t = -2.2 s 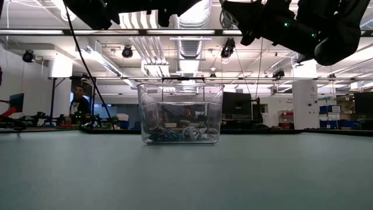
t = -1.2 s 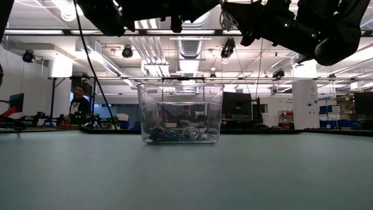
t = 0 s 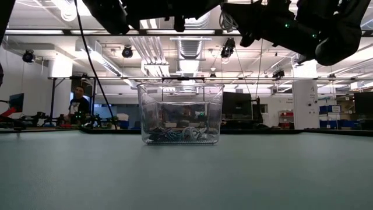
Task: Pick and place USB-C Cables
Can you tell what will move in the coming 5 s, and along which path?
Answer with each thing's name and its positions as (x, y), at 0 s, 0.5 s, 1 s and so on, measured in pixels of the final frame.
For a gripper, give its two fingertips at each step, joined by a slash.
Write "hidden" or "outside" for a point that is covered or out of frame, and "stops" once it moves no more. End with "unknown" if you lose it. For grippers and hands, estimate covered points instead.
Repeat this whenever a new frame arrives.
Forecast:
coiled white USB-C cable: (228, 12) (228, 14) (225, 18) (220, 28) (205, 44) (188, 52) (183, 66) (181, 81) (182, 97) (181, 104) (182, 108)
robot's left gripper: outside outside outside (222, 18)/(222, 18) (210, 42)/(210, 42) (194, 47)/(195, 47) (195, 55)/(196, 55) (188, 78)/(188, 78) (189, 97)/(189, 97) (187, 105)/(188, 105) (188, 105)/(189, 105)
robot's right gripper: (223, 9)/(222, 10) (223, 7)/(222, 14) (226, 6)/(224, 13) outside/(231, 7) (235, 3)/(234, 10) (235, 1)/(233, 9) (239, 3)/(238, 9) (246, 3)/(245, 10) stops

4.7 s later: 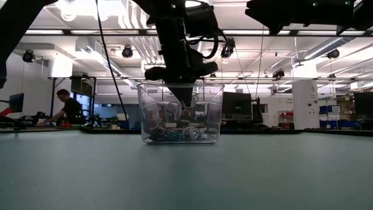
coiled white USB-C cable: (181, 107) (182, 110) (185, 120) (191, 125) stops
robot's left gripper: (187, 105)/(188, 105) (188, 105)/(189, 105) (188, 105)/(191, 105) (185, 96)/(193, 95) (182, 69)/(187, 69) (169, 49)/(171, 48) (142, 38)/(142, 35) (127, 46)/(126, 43) (111, 49)/(111, 48) (97, 55)/(97, 55) (92, 54)/(91, 54)
robot's right gripper: (246, 5)/(245, 11) (246, 5)/(245, 11) (246, 5)/(245, 11) (246, 5)/(245, 11) (246, 8)/(244, 14) (250, 27)/(248, 30) (257, 45)/(257, 45) (268, 45)/(268, 45) (274, 46)/(274, 46) (284, 45)/(284, 45) (290, 40)/(290, 40)

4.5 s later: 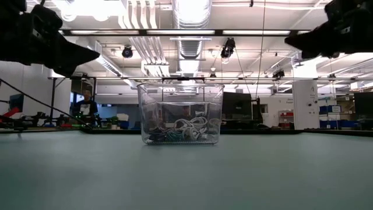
robot's left gripper: (97, 55)/(97, 55) (92, 54)/(91, 54) (91, 52)/(91, 52) (92, 59)/(92, 59) (93, 67)/(93, 67) (93, 75)/(93, 74) (93, 81)/(93, 81) (93, 87)/(93, 87) (93, 91)/(92, 91) (92, 95)/(92, 95) (91, 99)/(91, 100)
robot's right gripper: (284, 45)/(284, 45) (290, 40)/(290, 40) (289, 41)/(289, 41) stops

